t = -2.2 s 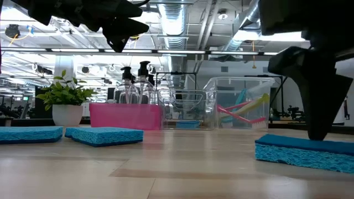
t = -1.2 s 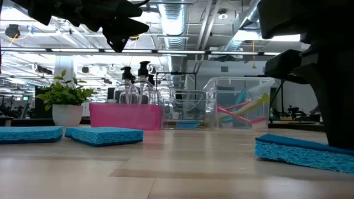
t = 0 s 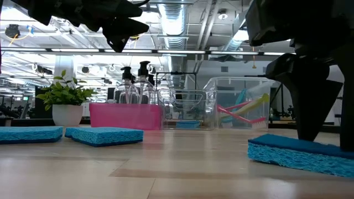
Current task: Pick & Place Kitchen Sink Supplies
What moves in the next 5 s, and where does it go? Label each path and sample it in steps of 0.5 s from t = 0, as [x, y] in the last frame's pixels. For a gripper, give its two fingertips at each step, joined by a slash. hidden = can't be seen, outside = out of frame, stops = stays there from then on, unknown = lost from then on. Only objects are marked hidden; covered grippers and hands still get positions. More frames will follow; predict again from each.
blue sponge: [308, 155] [299, 157] [282, 117] [257, 76] [216, 46] [199, 41] [185, 52] [184, 84] [180, 108] [181, 122] [182, 125]
right gripper: [306, 142]/[348, 151] [309, 145]/[337, 150] [286, 103]/[301, 109] [258, 63]/[263, 68] [221, 39]/[226, 43] [204, 35]/[208, 38] [188, 47]/[192, 50] [187, 75]/[190, 78] [186, 80]/[189, 80] [184, 78]/[187, 77] [175, 66]/[177, 68]

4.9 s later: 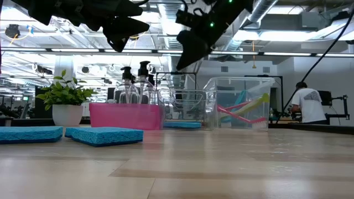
blue sponge: [104, 136] [104, 136] [104, 136] [104, 136] [103, 135] [102, 133] [103, 130] [104, 128] [123, 101] hidden [173, 19]
left gripper: [143, 11]/[149, 26] [142, 10]/[149, 25] [129, 19]/[138, 34] [100, 30]/[111, 42] [82, 31]/[91, 41] [83, 31]/[91, 39] [84, 30]/[92, 37] [84, 29]/[92, 36] [84, 29]/[93, 36] [84, 23]/[95, 35] [84, 19]/[97, 35]
right gripper: [177, 69]/[179, 70] [168, 57]/[171, 60] [158, 56]/[162, 59] [140, 84]/[145, 91] [122, 112]/[127, 123] [113, 129]/[115, 139] [107, 132]/[109, 139] [106, 133]/[107, 138] [129, 103]/[131, 107] outside [172, 23]/[174, 27]

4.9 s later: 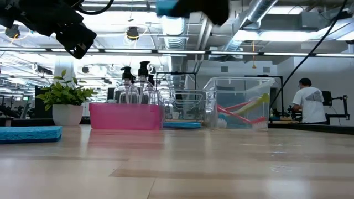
blue sponge: [170, 7] [181, 70] [184, 78] [188, 111] [189, 119] stops
left gripper: [84, 19]/[97, 35] [84, 18]/[97, 34] [84, 18]/[97, 34] [85, 17]/[98, 33] [85, 17]/[98, 33] [80, 25]/[91, 40] [71, 22]/[83, 36] [64, 16]/[78, 31] [62, 19]/[76, 32] [61, 22]/[75, 35] [60, 25]/[74, 38]
right gripper: [170, 11]/[172, 15] [181, 70]/[183, 73] [182, 77]/[183, 80] [181, 79]/[182, 81] [170, 71]/[171, 73] [152, 53]/[155, 56] [120, 54]/[124, 58] [58, 87]/[62, 94] [44, 108]/[48, 114] [44, 123]/[46, 129] [44, 134]/[46, 139]

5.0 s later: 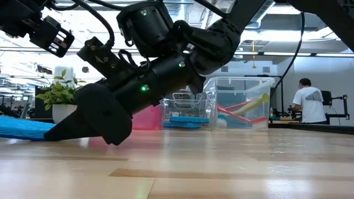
blue sponge: [23, 129] [29, 119] [42, 114] hidden hidden [182, 84] [190, 96] [197, 109] stops
left gripper: [60, 25]/[74, 38] [60, 25]/[74, 38] [62, 25]/[75, 37] [70, 25]/[80, 34] [74, 25]/[83, 35] [75, 25]/[85, 36] [75, 25]/[85, 36] [75, 25]/[85, 36] [77, 19]/[90, 29] [74, 3]/[84, 7] [73, 0]/[82, 1]
right gripper: [44, 134]/[46, 139] [55, 130]/[56, 135] [81, 120]/[83, 124] outside outside [191, 79]/[194, 82] [191, 87]/[194, 88] [191, 95]/[194, 94] [200, 50]/[203, 52] [238, 21]/[241, 24] outside

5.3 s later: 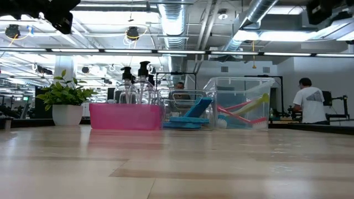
left gripper: [73, 0]/[81, 1] [73, 0]/[82, 1] [60, 0]/[69, 0] [71, 11]/[79, 17] [80, 20]/[88, 30] [80, 21]/[88, 30] [83, 24]/[90, 32] stops
right gripper: outside [302, 6]/[315, 0] [292, 37]/[308, 24] [291, 38]/[307, 25] stops

